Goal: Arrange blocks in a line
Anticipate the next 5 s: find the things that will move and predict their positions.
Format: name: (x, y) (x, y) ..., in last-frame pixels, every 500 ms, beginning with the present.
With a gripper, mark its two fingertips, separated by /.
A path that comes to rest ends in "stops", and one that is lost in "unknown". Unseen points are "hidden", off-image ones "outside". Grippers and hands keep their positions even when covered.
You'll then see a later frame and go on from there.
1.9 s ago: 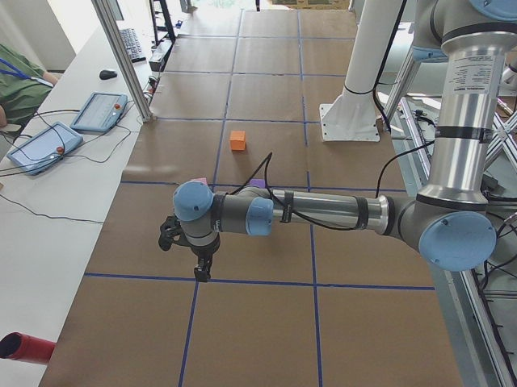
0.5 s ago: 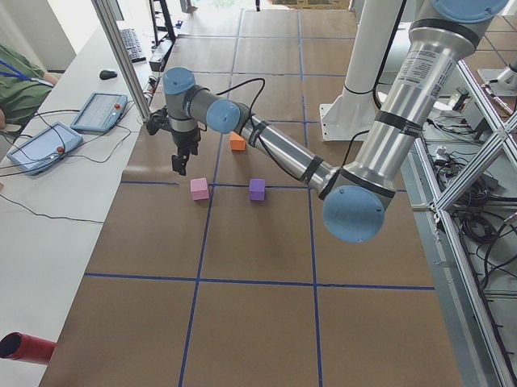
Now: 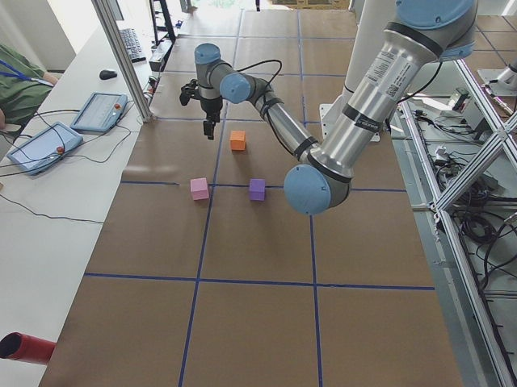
robot's left gripper: (210, 140)/(217, 124) (223, 136)/(228, 122) (232, 140)/(234, 126) (233, 138)/(234, 125) (235, 141)/(237, 127) (238, 144)/(240, 131) (239, 145)/(240, 132) (237, 147)/(238, 135) (238, 143)/(238, 135) (233, 135)/(233, 127) (236, 155)/(235, 147)

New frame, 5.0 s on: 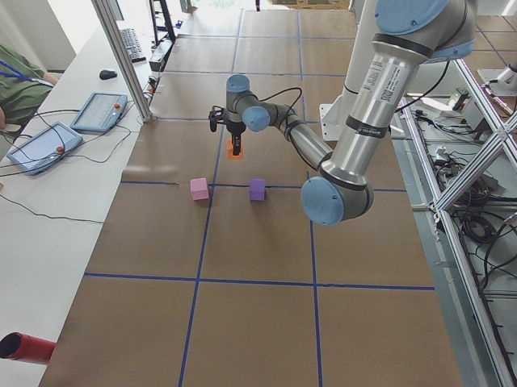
orange block: (235, 150) (232, 163) (228, 175) (227, 180) (226, 185) (225, 189) (225, 189) (225, 189) hidden hidden hidden
robot's left gripper: (236, 155)/(235, 147) (231, 169)/(231, 160) (229, 182)/(230, 172) (227, 190)/(228, 181) (226, 191)/(227, 181) (226, 194)/(228, 177) (211, 187)/(215, 169) (195, 198)/(202, 177) (193, 243)/(197, 218) (204, 273)/(211, 247) (205, 277)/(213, 250)

